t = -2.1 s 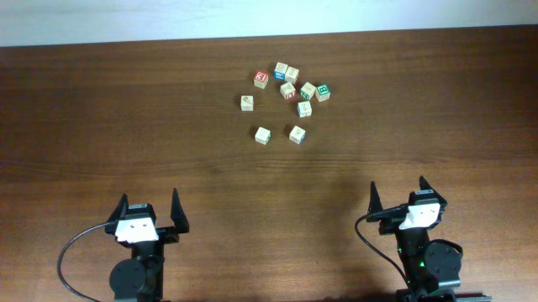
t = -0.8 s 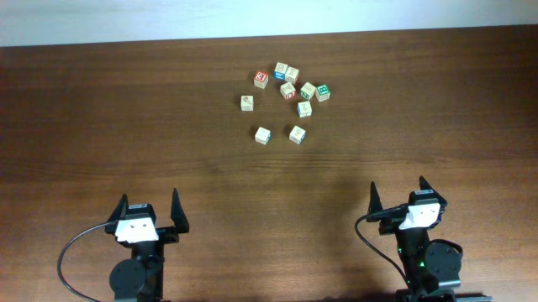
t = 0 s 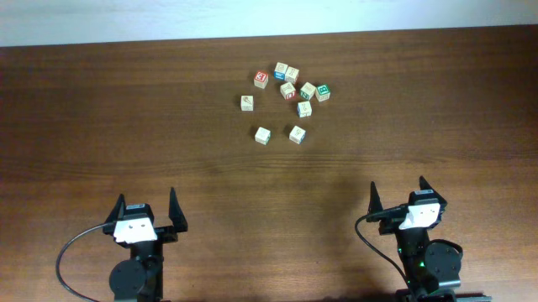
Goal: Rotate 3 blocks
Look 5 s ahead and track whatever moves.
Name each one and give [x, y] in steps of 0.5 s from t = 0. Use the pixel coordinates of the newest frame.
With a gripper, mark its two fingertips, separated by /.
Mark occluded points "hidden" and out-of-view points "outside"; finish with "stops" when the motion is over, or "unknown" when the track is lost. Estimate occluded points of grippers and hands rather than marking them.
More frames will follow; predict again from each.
wooden letter block: [297, 134] [297, 134] [297, 134] [297, 134] [297, 134] [297, 134] [296, 139] [294, 146] [302, 169] stops
robot's left gripper: [125, 195]/[171, 189] [143, 189]/[188, 191] [149, 152]/[195, 161] [161, 129]/[202, 134] [197, 113]/[233, 122] [180, 112]/[218, 107] [181, 114]/[217, 109] [181, 115]/[217, 110] [180, 116]/[217, 111] [179, 114]/[218, 108] [144, 113]/[183, 102]
robot's right gripper: [373, 184]/[417, 178] [366, 187]/[409, 177] [367, 183]/[413, 167] [356, 155]/[398, 140] [319, 118]/[346, 108] [289, 107]/[310, 110] [292, 120]/[305, 124] [292, 136]/[300, 139] [295, 157]/[312, 163] [271, 108]/[297, 110] [255, 126]/[275, 130]

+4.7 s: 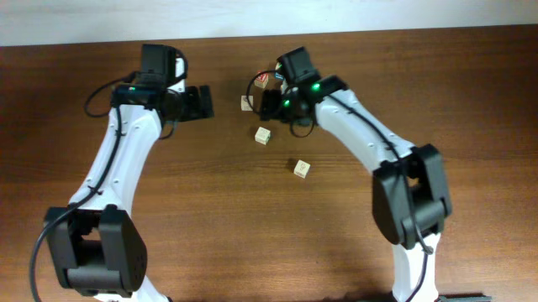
wooden letter block: [262, 135] [264, 138] [268, 149] [270, 169] [269, 180] stops
wooden letter block: hidden hidden hidden hidden hidden [304, 109] [305, 110] [309, 119] [316, 136] [326, 158] [325, 169]
robot's left gripper: [168, 111]/[207, 104] [144, 113]/[183, 102] [144, 114]/[183, 103] [144, 114]/[183, 104] [144, 115]/[184, 104] [144, 115]/[184, 105] [153, 112]/[192, 103] [158, 112]/[197, 104] stops
robot's right gripper: [259, 112]/[284, 116] [259, 128]/[274, 132] [264, 145]/[273, 147] [270, 173]/[280, 174] [260, 183]/[279, 183] [279, 101]/[304, 99] [293, 102]/[310, 98] [301, 109]/[308, 109] [314, 120]/[322, 120] [322, 154]/[329, 154] [321, 165]/[328, 165]

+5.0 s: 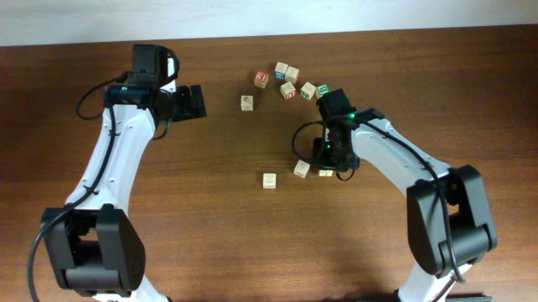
robot's left gripper: [161, 112]/[201, 104] [163, 112]/[203, 104] [163, 112]/[203, 104] [163, 112]/[203, 104] [164, 112]/[203, 104] [164, 113]/[203, 106] [199, 125]/[207, 124] [258, 178]/[258, 178] [274, 191]/[274, 191] [269, 195]/[269, 195] [273, 183]/[273, 183]
robot's right gripper: [321, 165]/[328, 165] [314, 167]/[323, 168] [311, 170]/[327, 171] [306, 141]/[314, 142] [296, 152]/[302, 153] [296, 162]/[302, 162] [312, 143]/[320, 143] [329, 138]/[337, 139] stops

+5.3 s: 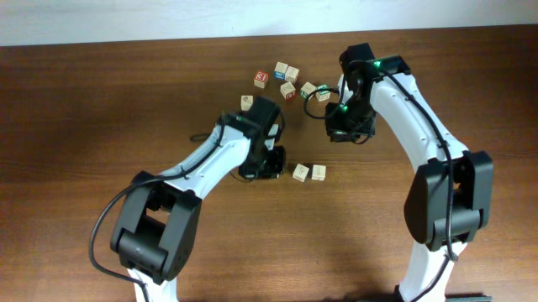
wooden letter block: [300, 173] [300, 173] [300, 173] [300, 173] [300, 173] [298, 173] [291, 173] [287, 173] [285, 173] hidden hidden
wooden letter block: [319, 172] [319, 172] [318, 172] [318, 172] [317, 172] [314, 172] [305, 174] [299, 174] [297, 174] hidden hidden
robot's left gripper: [276, 174]/[276, 174] [245, 148]/[245, 148] [241, 158]/[241, 158] [242, 155]/[242, 155] [243, 155]/[243, 155] [243, 154]/[243, 154] [243, 154]/[243, 154] [248, 156]/[248, 156] [253, 144]/[253, 144] [240, 143]/[241, 143] [196, 136]/[205, 134]
robot's right gripper: [332, 139]/[334, 140] [329, 171]/[332, 172] [320, 176]/[323, 176] [336, 167]/[340, 167] [328, 167]/[331, 167] [322, 172]/[325, 172] [313, 177]/[316, 177] [307, 179]/[310, 179] [303, 172]/[307, 173] [305, 156]/[313, 157] [283, 187]/[297, 187]

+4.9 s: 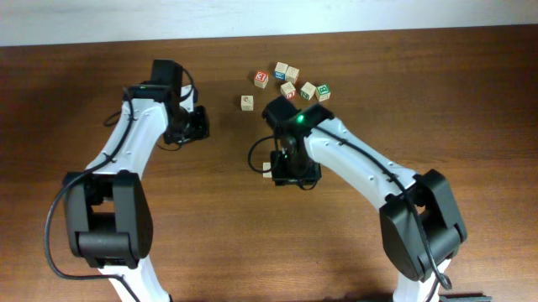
robot's left gripper: [199, 137]/[208, 134] [195, 136]/[205, 134] [196, 137]/[204, 134] [196, 137]/[204, 134] [197, 137]/[205, 135] [197, 139]/[206, 136] [205, 146]/[205, 146] [241, 153]/[241, 153] [254, 165]/[254, 165] [257, 167]/[257, 167] [261, 169]/[261, 169]
robot's right gripper: [281, 185]/[296, 184] [283, 189]/[297, 189] [286, 187]/[298, 189] [283, 181]/[295, 182] [283, 180]/[293, 181] [282, 177]/[292, 178] [283, 160]/[293, 160] [311, 160]/[311, 160] stops

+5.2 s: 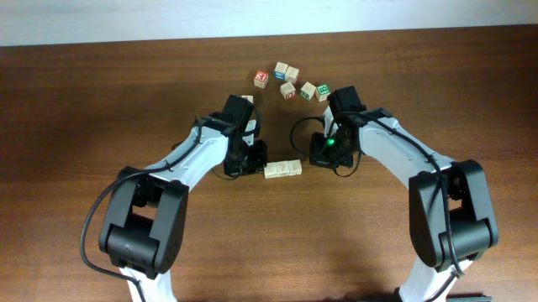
wooden letter block: [282, 169] [282, 169] [282, 169] [282, 169] [282, 169] [281, 169] [280, 168] [276, 166] [270, 165] stops
wooden letter block: [295, 168] [295, 168] [295, 168] [294, 168] [294, 168] [293, 169] [292, 167] [289, 164] [281, 160] hidden hidden
robot's right gripper: [311, 161]/[312, 161] [304, 164]/[304, 164] [303, 165]/[303, 165] [302, 166]/[303, 166] [302, 168]/[302, 168] [302, 167]/[302, 167] [298, 165]/[298, 165] [294, 161]/[294, 161] [280, 157]/[280, 157] [267, 160]/[267, 160] [265, 161]/[265, 161]

